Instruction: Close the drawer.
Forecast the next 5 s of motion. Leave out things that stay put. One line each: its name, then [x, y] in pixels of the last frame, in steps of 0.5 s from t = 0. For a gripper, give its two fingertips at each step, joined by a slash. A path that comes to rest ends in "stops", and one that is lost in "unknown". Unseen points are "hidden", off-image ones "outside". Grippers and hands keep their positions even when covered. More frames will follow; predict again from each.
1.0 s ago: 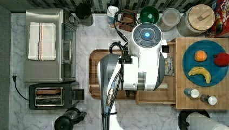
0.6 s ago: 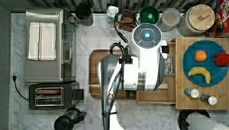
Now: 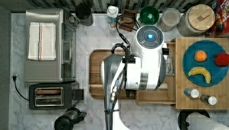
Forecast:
wooden drawer with black handle: [157, 73] [157, 73] [157, 73] [157, 73] [157, 73] [157, 73] [157, 73] [164, 73] [175, 73] [185, 73] [193, 73]
bag of potato chips: [158, 66] [158, 66] [158, 66] [158, 66] [158, 66] [158, 66] [159, 66] [165, 66] hidden hidden hidden
cream rectangular bar: [157, 86] [157, 86] [157, 86] [157, 86] [157, 86] [157, 86] [158, 86] [164, 86] hidden hidden hidden
gripper: [140, 65]/[133, 58] [136, 67]/[121, 57] [126, 62]/[108, 57] [109, 66]/[100, 66] [111, 67]/[108, 67] [119, 72]/[116, 73] [123, 76]/[120, 77] [133, 75]/[130, 76] [144, 74]/[142, 75] [156, 75]/[153, 75] [164, 75]/[161, 76]

